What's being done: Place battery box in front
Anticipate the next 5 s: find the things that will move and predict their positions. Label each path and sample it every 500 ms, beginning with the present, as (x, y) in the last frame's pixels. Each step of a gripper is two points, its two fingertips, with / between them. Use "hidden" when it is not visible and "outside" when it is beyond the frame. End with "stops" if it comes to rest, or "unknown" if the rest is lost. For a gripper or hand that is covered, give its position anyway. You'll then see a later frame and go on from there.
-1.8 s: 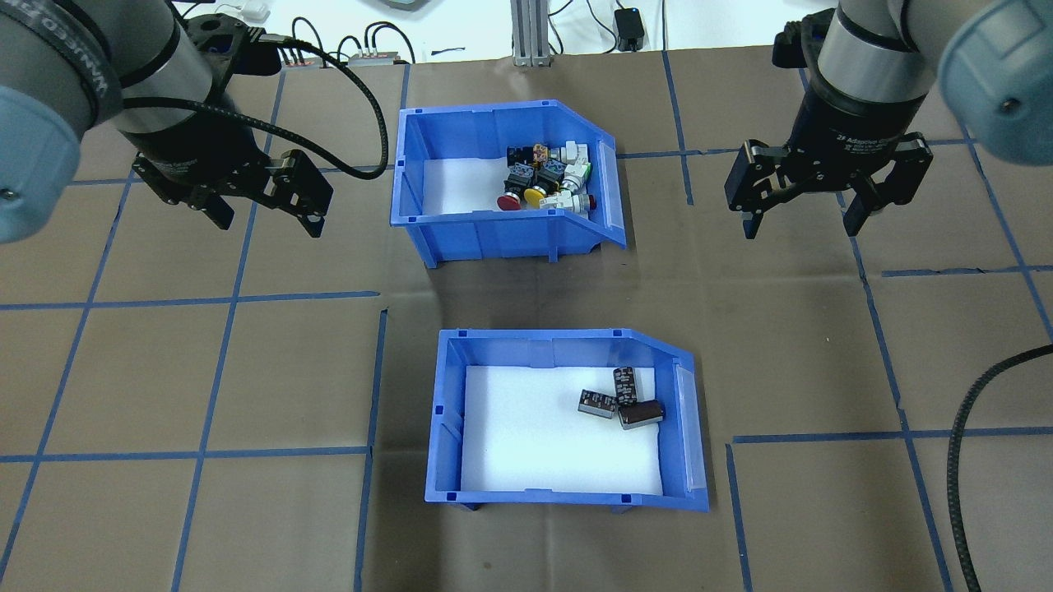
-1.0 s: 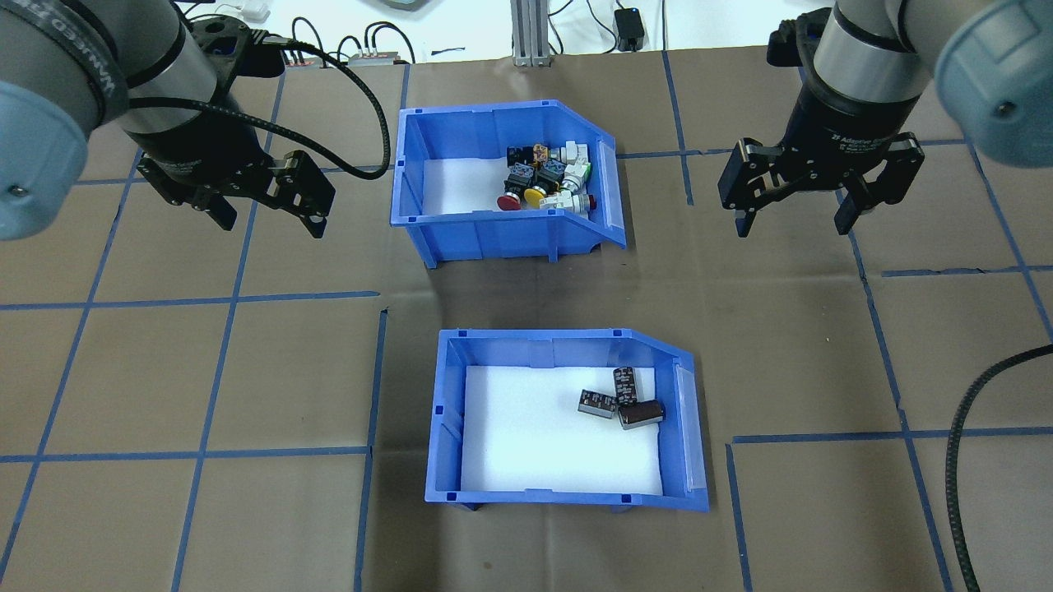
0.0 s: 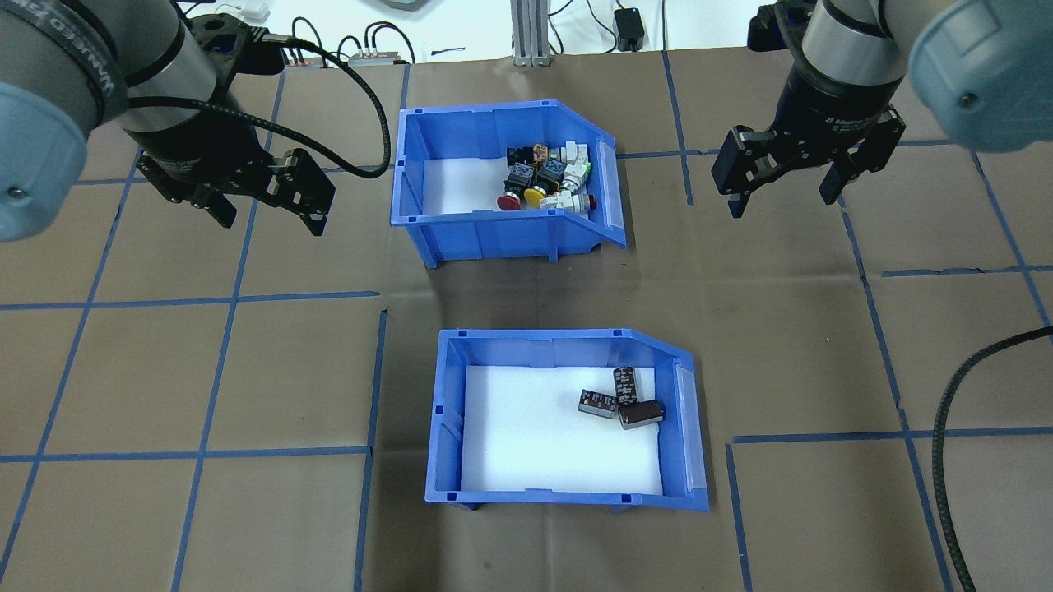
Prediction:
blue bin with black batteries: (564, 418) (564, 418) (564, 418) (564, 418) (564, 418) (564, 418) (564, 418) (564, 418) (564, 418) (565, 414) (555, 388)
blue bin with colorful push buttons: (507, 181) (507, 181) (507, 181) (507, 181) (507, 181) (507, 181) (507, 181) (507, 181) (505, 184) (507, 164) (564, 121)
robot's left gripper: (235, 220)/(318, 227) (245, 229)/(328, 234) (247, 257)/(333, 236) (291, 345)/(362, 286) (364, 465)/(405, 383) (444, 524)/(462, 437) (480, 547)/(486, 462) (518, 543)/(518, 461) (534, 515)/(532, 463) (535, 487)/(535, 485) (533, 457)/(533, 457)
robot's right gripper: (737, 208)/(822, 196) (710, 139)/(783, 118) (652, 87)/(708, 53) (606, 106)/(639, 59) (539, 160)/(553, 109) (480, 219)/(486, 166) (475, 243)/(479, 191) (480, 253)/(483, 224) (481, 237)/(481, 235) (483, 200)/(483, 200) (557, 145)/(557, 145)

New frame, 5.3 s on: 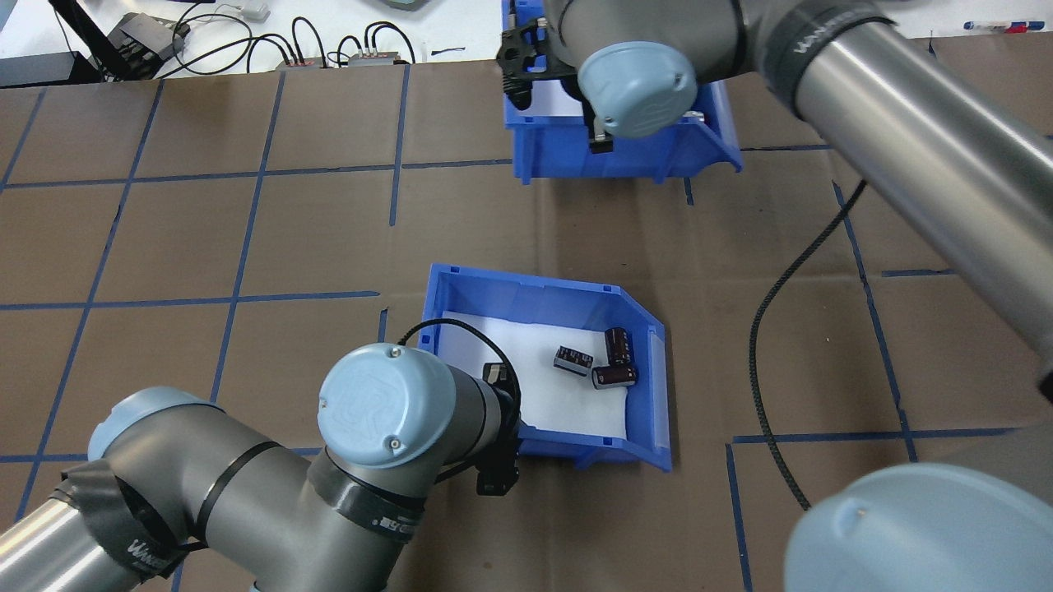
blue bin with black batteries: (545, 365) (485, 283) (473, 197) (503, 132) (547, 114) (580, 108) (591, 129) (587, 155) (579, 169) stops
blue bin with colorful push buttons: (617, 92) (756, 124) (816, 171) (843, 192) (841, 225) (833, 263) (811, 291) (769, 321) (727, 351) (675, 354) (630, 358)
robot's left gripper: (510, 422)/(510, 422) (434, 352)/(434, 352) (436, 249)/(436, 249) (488, 159)/(488, 159) (538, 138)/(538, 138) (570, 129)/(570, 128) (584, 165)/(584, 164) (575, 202)/(563, 152) (550, 220)/(540, 163) (503, 227)/(503, 161) (399, 251)/(433, 186)
robot's right gripper: (632, 134)/(632, 134) (775, 164)/(775, 164) (837, 221)/(837, 221) (865, 242)/(865, 242) (865, 277)/(865, 277) (859, 322)/(859, 322) (836, 358)/(836, 358) (773, 390)/(773, 390) (727, 426)/(727, 426) (664, 427)/(664, 427) (607, 429)/(607, 429)

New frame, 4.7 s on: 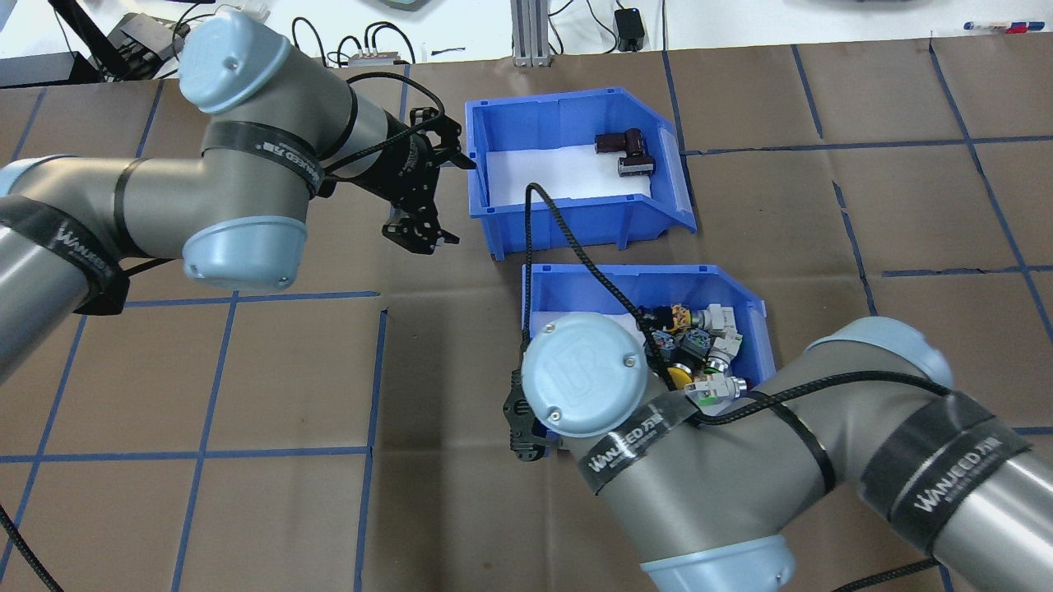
blue bin with colorful push buttons: (647, 354) (617, 362) (610, 373) (607, 380) stops
robot's left gripper: (454, 238)/(469, 170) (364, 261)/(412, 201) (286, 261)/(362, 229) (242, 236)/(327, 236) (242, 234)/(328, 238) (256, 234)/(342, 231) (258, 242)/(344, 240) stops
robot's right gripper: (632, 427)/(632, 427) (596, 437)/(596, 437) (590, 480)/(588, 412) (589, 485)/(588, 406) (608, 459)/(612, 376) (674, 370)/(711, 297) (741, 261)/(820, 223) (757, 243)/(847, 239) (748, 234)/(839, 241) (746, 225)/(838, 231) (745, 224)/(837, 230)

